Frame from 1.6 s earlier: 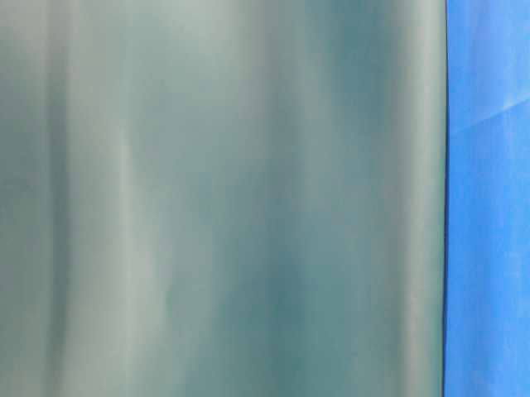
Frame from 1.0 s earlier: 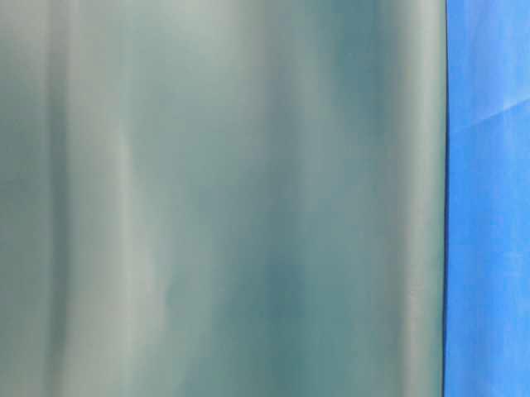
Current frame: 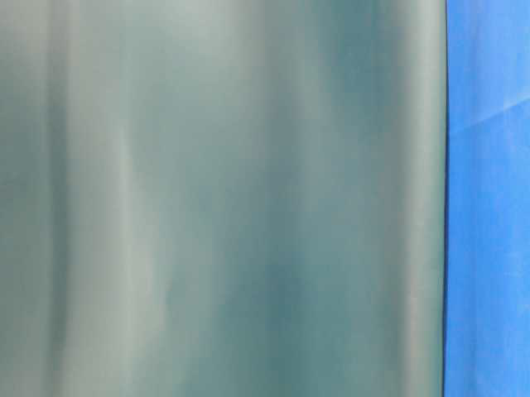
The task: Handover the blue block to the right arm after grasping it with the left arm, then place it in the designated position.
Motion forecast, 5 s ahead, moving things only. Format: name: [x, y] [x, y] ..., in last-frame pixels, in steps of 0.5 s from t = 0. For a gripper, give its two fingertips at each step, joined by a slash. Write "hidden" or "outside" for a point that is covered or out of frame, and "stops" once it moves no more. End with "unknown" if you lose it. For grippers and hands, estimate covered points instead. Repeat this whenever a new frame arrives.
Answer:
robot's left gripper: outside [161, 352]/[123, 394] [147, 190]/[106, 185] [165, 137]/[130, 117] [248, 112]/[234, 86] [300, 122]/[301, 99] [301, 123]/[302, 100] [301, 123]/[302, 100] [360, 123]/[378, 99] [475, 125]/[528, 101] outside

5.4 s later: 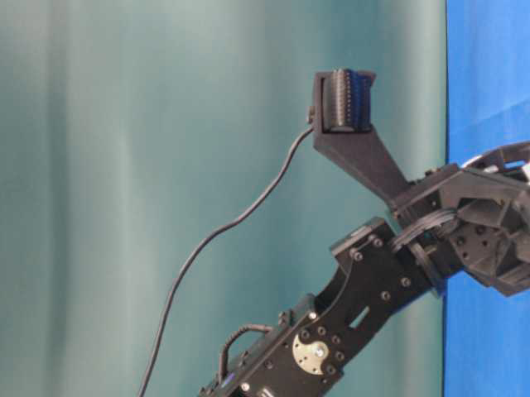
blue block: hidden hidden [515, 142] [393, 147] [306, 152] [287, 154] [287, 154] [287, 154] [248, 157] [189, 178] [126, 205]
robot's left gripper: outside outside outside [370, 142]/[380, 131] [307, 149]/[308, 139] [290, 152]/[288, 143] [290, 152]/[288, 143] [290, 152]/[288, 143] [253, 152]/[244, 143] [152, 180]/[127, 178] [121, 202]/[91, 204]

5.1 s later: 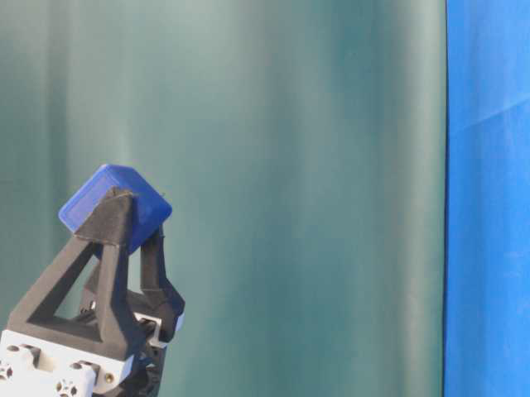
robot's right gripper: outside outside outside outside outside outside outside outside outside [132, 6]/[24, 34] [116, 141]/[10, 162]

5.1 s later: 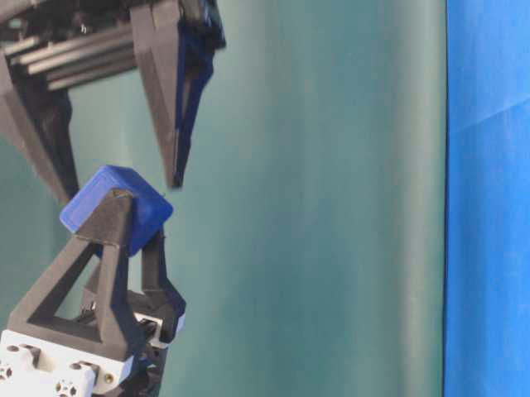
blue block: [117, 210] [108, 210] [101, 209] [96, 206] [91, 202] [88, 165] [88, 90] [86, 56] [78, 50] [71, 45] [66, 38]
robot's left gripper: [122, 202]/[92, 204] [122, 202]/[91, 204] [121, 202]/[91, 204] [122, 202]/[92, 204] [132, 201]/[75, 205] [126, 211]/[68, 218] [122, 250]/[63, 268] [117, 261]/[57, 282] stops
robot's right gripper: [122, 166]/[14, 185] [122, 208]/[13, 225] [84, 202]/[23, 211] [81, 201]/[21, 210] [79, 197]/[19, 206] [100, 174]/[39, 186] [84, 70]/[26, 87] [88, 52]/[31, 71] [72, 44]/[38, 69] [26, 29]/[45, 58] [9, 20]/[46, 47]

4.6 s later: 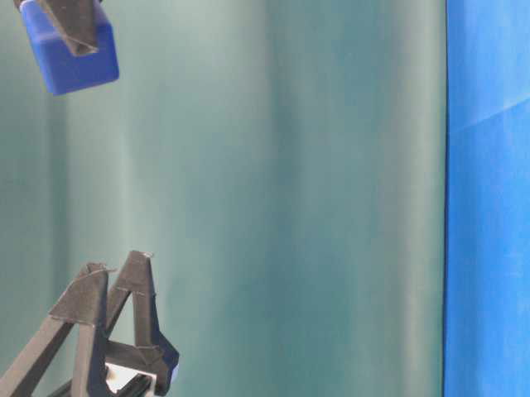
blue block: [70, 44] [65, 37] [68, 37] [72, 37] [78, 35] [160, 12] [203, 1] [214, 1] [284, 31] [403, 85] [527, 123]
robot's right gripper: [18, 27]/[45, 55] [8, 20]/[45, 47] [13, 21]/[50, 47] [16, 21]/[52, 47] [22, 21]/[57, 46] [116, 0]/[143, 23] outside/[185, 2] outside/[189, 4] [215, 21]/[229, 40] [372, 119]/[370, 123] outside/[524, 171]

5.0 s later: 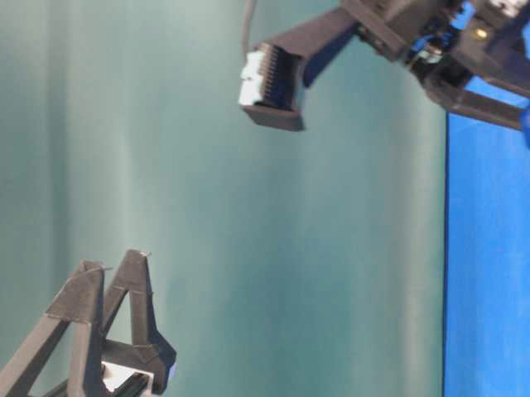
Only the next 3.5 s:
robot's right gripper: outside/[525, 172] outside outside outside outside [370, 150]/[375, 148] [182, 49]/[217, 61] [132, 11]/[175, 30]

